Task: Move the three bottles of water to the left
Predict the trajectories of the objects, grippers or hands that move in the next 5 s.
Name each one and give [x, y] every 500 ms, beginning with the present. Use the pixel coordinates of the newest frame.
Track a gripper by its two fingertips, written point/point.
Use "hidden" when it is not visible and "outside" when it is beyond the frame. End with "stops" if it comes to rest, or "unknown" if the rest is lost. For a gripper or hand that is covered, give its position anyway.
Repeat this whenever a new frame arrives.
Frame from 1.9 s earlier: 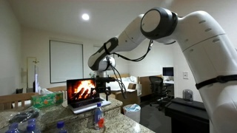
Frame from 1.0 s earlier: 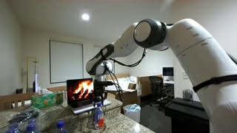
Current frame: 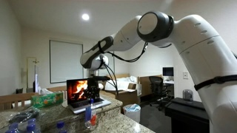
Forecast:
clear water bottle with blue cap: [91, 115] [84, 112] [77, 109] [77, 102] [71, 104] [65, 112] [62, 118] [61, 123] [59, 128] [57, 130] [56, 130]
gripper: [94, 103]/[90, 104] [82, 96]/[78, 97] [80, 96]/[76, 97] [80, 86]/[77, 88] [70, 89]/[69, 91] [66, 99]/[66, 101] [60, 104]/[62, 105] [59, 112]/[61, 113] [59, 115]/[60, 115] [56, 116]/[58, 117] [55, 115]/[57, 116]

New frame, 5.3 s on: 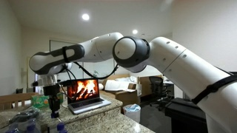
clear water bottle with blue cap: [56, 130] [57, 131] [58, 132] [58, 132] [58, 132] [58, 132] [59, 132] [59, 132] [60, 132] [61, 132] [62, 132]
gripper: [55, 116]/[57, 117] [58, 119]/[59, 120] [58, 119]/[59, 120] [58, 119]/[59, 120] [58, 119]/[59, 120] [54, 116]/[55, 117] [58, 115]/[60, 116] [58, 120]/[60, 122] [59, 120]/[61, 122] [61, 118]/[63, 120] [63, 121]/[65, 123]

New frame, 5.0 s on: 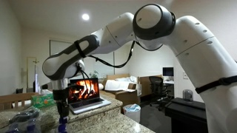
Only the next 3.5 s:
gripper: [63, 121]/[65, 123] [63, 122]/[64, 124] [62, 122]/[64, 124] [61, 122]/[64, 127] [60, 117]/[64, 123] [58, 95]/[60, 102] [85, 93]/[84, 99] [113, 116]/[111, 123]

